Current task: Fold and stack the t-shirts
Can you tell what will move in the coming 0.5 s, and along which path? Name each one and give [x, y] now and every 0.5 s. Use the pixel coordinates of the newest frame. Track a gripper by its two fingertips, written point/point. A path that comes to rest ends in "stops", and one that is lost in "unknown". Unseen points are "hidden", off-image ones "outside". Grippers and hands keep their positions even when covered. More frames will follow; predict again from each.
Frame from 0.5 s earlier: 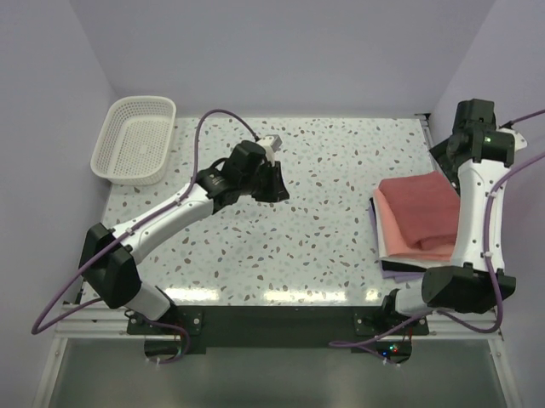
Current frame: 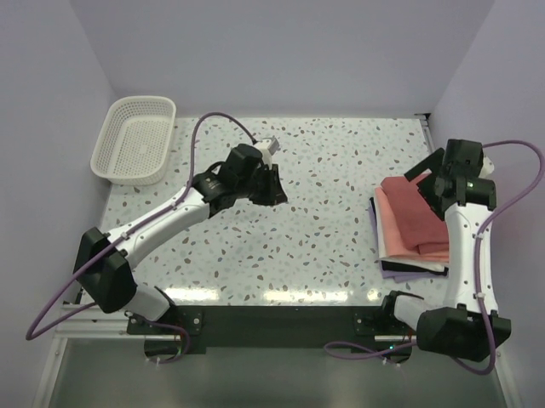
robot's left gripper: [282, 197]/[287, 198] [249, 197]/[254, 196]
robot's right gripper: [412, 178]/[433, 205] [355, 184]/[380, 200]

